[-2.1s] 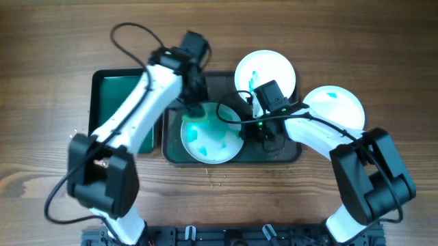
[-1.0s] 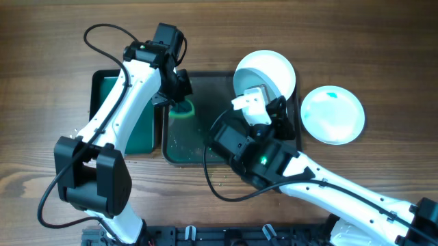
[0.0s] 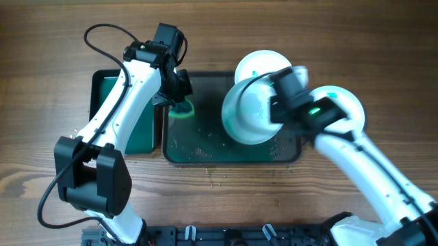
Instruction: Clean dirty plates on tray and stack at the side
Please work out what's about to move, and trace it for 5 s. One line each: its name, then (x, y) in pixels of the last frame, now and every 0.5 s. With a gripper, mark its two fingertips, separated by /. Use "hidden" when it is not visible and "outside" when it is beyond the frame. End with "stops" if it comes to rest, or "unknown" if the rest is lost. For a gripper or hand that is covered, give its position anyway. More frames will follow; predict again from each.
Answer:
white plate: (253, 111) (322, 103) (333, 114) stops
white plate: (265, 79) (265, 79) (265, 79) (265, 79) (263, 79) (248, 96) (238, 117) (235, 111) (230, 110) stops
green sponge: (181, 109) (181, 109) (181, 109) (181, 109) (181, 109) (181, 109) (181, 109) (187, 110) (215, 116) (227, 121) (228, 121)
robot's left gripper: (180, 99)/(180, 99) (179, 100)/(179, 100) (179, 100)/(179, 100) (179, 100)/(179, 100) (179, 100)/(179, 100) (179, 100)/(179, 100) (179, 100)/(179, 100) (181, 99)/(182, 99) (212, 111)/(212, 111) (238, 118)/(238, 118) (205, 105)/(205, 105)
robot's right gripper: (288, 104)/(288, 104) (374, 122)/(374, 122) (350, 121)/(360, 131) (297, 80)/(306, 84) (288, 86)/(292, 87) (273, 110)/(273, 110) (260, 109)/(266, 108) (263, 109)/(263, 109) (256, 114)/(257, 114) stops

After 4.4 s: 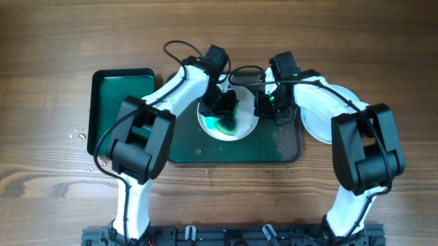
white plate: (228, 112) (227, 113) (227, 113) (226, 116) (225, 119) (224, 120) (223, 120) (229, 118) (255, 101) (271, 86) (273, 80)
green sponge: (227, 121) (228, 121) (229, 121) (236, 123) (238, 125) (222, 123) (202, 119) (182, 104) stops
robot's left gripper: (231, 117)/(231, 117) (212, 105)/(212, 105) (230, 116)/(230, 116) (218, 99)/(218, 99) (227, 122)/(227, 122) (227, 109)/(227, 109) (197, 117)/(197, 117) (180, 95)/(180, 95) stops
robot's right gripper: (256, 115)/(256, 115) (254, 115)/(254, 115) (254, 117)/(255, 117) (254, 117)/(254, 117) (253, 119)/(253, 119) (253, 120)/(253, 120) (252, 121)/(252, 121) (259, 124)/(259, 124) (292, 99)/(292, 99) (295, 87)/(295, 87) (296, 78)/(297, 78)

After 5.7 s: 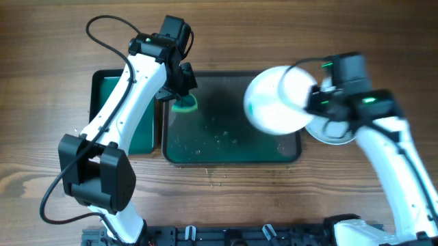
white plate: (281, 100) (318, 110) (333, 114) stops
green sponge: (184, 103) (184, 103) (161, 108) (130, 114) (129, 125) (130, 121) stops
robot's left gripper: (182, 93)/(182, 93) (182, 93)/(182, 93) (149, 97)/(149, 97) (129, 112)/(130, 112) (113, 114)/(146, 112) (116, 82)/(156, 87) stops
robot's right gripper: (320, 101)/(320, 101) (367, 130)/(367, 130) (338, 115)/(358, 131) (308, 110)/(332, 119) (310, 116)/(334, 124) (326, 135)/(365, 140) (329, 141)/(368, 145) (323, 123)/(365, 115) (302, 130)/(338, 119) (299, 132)/(333, 123) (299, 132)/(333, 123)

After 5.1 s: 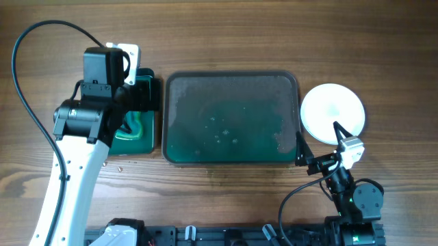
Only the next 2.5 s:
robot's left gripper: (116, 83)/(156, 87) (94, 87)/(141, 91) (107, 122)/(147, 123) (108, 128)/(145, 125) (114, 132)/(149, 129) (115, 132)/(150, 129)

